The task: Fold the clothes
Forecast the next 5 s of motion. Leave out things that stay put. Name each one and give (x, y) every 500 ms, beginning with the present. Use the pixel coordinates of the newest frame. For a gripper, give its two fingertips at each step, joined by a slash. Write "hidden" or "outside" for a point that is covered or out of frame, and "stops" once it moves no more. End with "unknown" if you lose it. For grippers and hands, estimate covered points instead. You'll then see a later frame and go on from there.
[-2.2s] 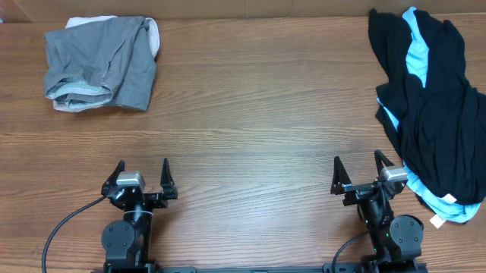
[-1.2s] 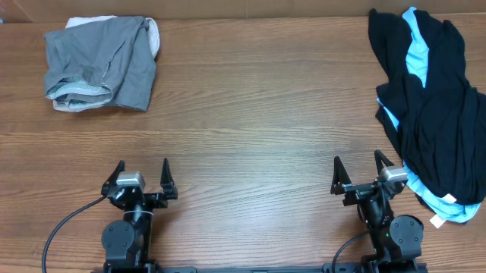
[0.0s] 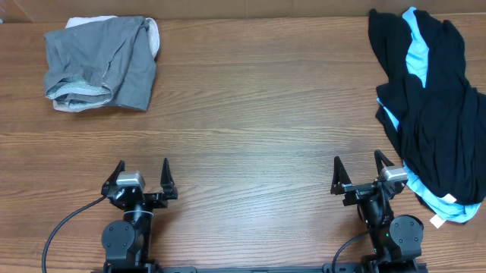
robot's left gripper: (124, 163)/(164, 160) (124, 163)/(164, 159) (124, 163)/(164, 160) (124, 163)/(164, 160) (124, 163)/(164, 160) (126, 160)/(167, 159) (117, 147)/(161, 146) (121, 119)/(165, 120) (143, 127)/(180, 125) (153, 102)/(188, 101) (157, 88)/(189, 88)
robot's right gripper: (334, 161)/(372, 153) (334, 161)/(372, 153) (334, 161)/(372, 153) (334, 161)/(372, 153) (334, 161)/(372, 153) (338, 156)/(379, 146) (352, 151)/(398, 143) (354, 118)/(401, 112) (328, 106)/(366, 104) (419, 113)/(451, 137) (420, 144)/(447, 168)

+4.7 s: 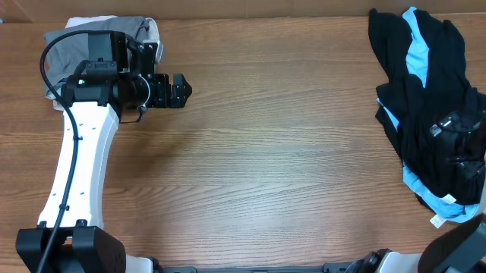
black t-shirt: (443, 121) (443, 121) (442, 121) (441, 120) (439, 106) (428, 96) (337, 119) (280, 136) (275, 140) stops
robot's left gripper: (155, 90)/(189, 89) (157, 88)/(189, 88) (158, 89)/(189, 88) (158, 89)/(188, 88) (159, 88)/(187, 87) (158, 78)/(186, 78) (128, 69)/(158, 66) (116, 71)/(152, 66) (125, 74)/(160, 71) (188, 78)/(224, 91) (256, 113)/(282, 139)
robot's right gripper: (429, 133)/(457, 160) (410, 153)/(436, 175) (403, 164)/(425, 183) (414, 174)/(414, 174) (434, 139)/(434, 139) (398, 99)/(398, 99) (261, 114)/(261, 114) (231, 135)/(245, 129) (266, 110)/(289, 108) (334, 81)/(366, 89) (366, 77)/(399, 90)

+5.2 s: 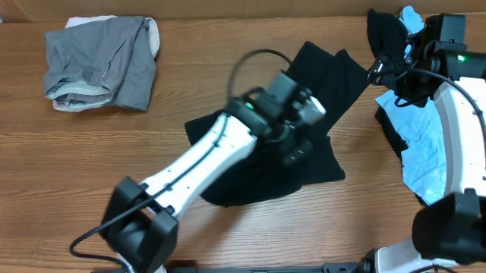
black t-shirt: (275, 140) (275, 140) (274, 138) (272, 133) (271, 128) (265, 130) (260, 133) (260, 133) (260, 133) (260, 133) (257, 127)
robot's left gripper: (283, 117)/(306, 147) (313, 120)/(331, 149) (314, 127)/(327, 152) (318, 140)/(321, 147) (304, 115)/(304, 115) (279, 83)/(282, 87) (273, 91)/(289, 105) (259, 95)/(276, 108) (262, 108)/(278, 119) (269, 106)/(273, 109) (267, 99)/(267, 100)
robot's right gripper: (365, 81)/(398, 93) (380, 84)/(412, 99) (381, 86)/(413, 101) (381, 87)/(413, 102) (380, 87)/(412, 101) (368, 75)/(396, 86) (357, 63)/(383, 74) (334, 77)/(356, 85) (331, 81)/(352, 90) (339, 83)/(345, 85) (344, 91)/(344, 91)

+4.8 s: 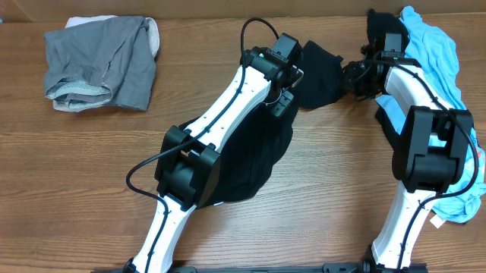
black t-shirt: (260, 133) (259, 114) (277, 85) (253, 79) (250, 94) (256, 56) (264, 13) (269, 32) (266, 54) (263, 76) (266, 98)
robot's left gripper: (271, 106)/(271, 106) (241, 56)/(241, 56) (144, 25)/(144, 25) (78, 18)/(79, 18) outside outside outside (142, 5)/(142, 5) (153, 47)/(153, 47) (146, 71)/(146, 71) (149, 103)/(149, 103)
robot's right gripper: (342, 86)/(342, 86) (381, 69)/(381, 69) (420, 71)/(421, 71) (451, 77)/(451, 77) (451, 58)/(451, 58) outside outside (383, 27)/(383, 27) (377, 57)/(377, 57) (384, 63)/(384, 63) (377, 117)/(377, 117)

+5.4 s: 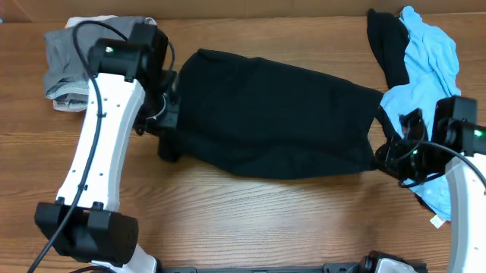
black t-shirt: (270, 115) (269, 125) (266, 125) (266, 125) (267, 125) (268, 125) (264, 129) stops
robot's left gripper: (164, 130)/(164, 130) (163, 155)/(179, 156) (173, 118)/(199, 123) (174, 124)/(199, 129) (175, 138)/(196, 142) (213, 170)/(213, 170) (205, 201)/(222, 207) (201, 168)/(220, 173) (202, 162)/(221, 167) (210, 172)/(212, 172) (202, 170)/(216, 174)
robot's right gripper: (369, 166)/(369, 166) (356, 178)/(369, 186) (344, 158)/(364, 166) (341, 148)/(363, 156) stops

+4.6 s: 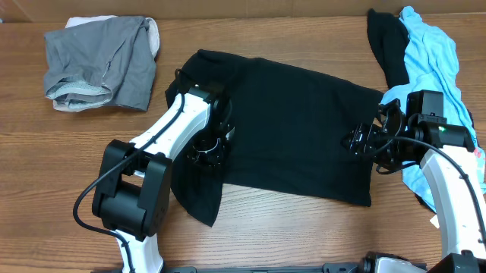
black t-shirt: (261, 130) (261, 130) (261, 130) (261, 130) (261, 131) (260, 132) (258, 135) (256, 139) stops
robot's left gripper: (211, 172)/(211, 172) (197, 167)/(216, 172) (198, 162)/(212, 166) (200, 163)/(214, 167) (207, 178)/(207, 178) (212, 195)/(212, 195) (232, 216)/(232, 216) (217, 237)/(231, 247) (217, 202)/(249, 222) (220, 112)/(255, 124) (227, 111)/(231, 112)
robot's right gripper: (339, 146)/(364, 155) (340, 145)/(364, 154) (340, 145)/(364, 153) (340, 144)/(364, 153) (340, 144)/(364, 152) (340, 144)/(364, 152) (340, 143)/(364, 152) (342, 135)/(366, 144) (348, 129)/(372, 138) (338, 135)/(360, 141) (340, 143)/(340, 143)

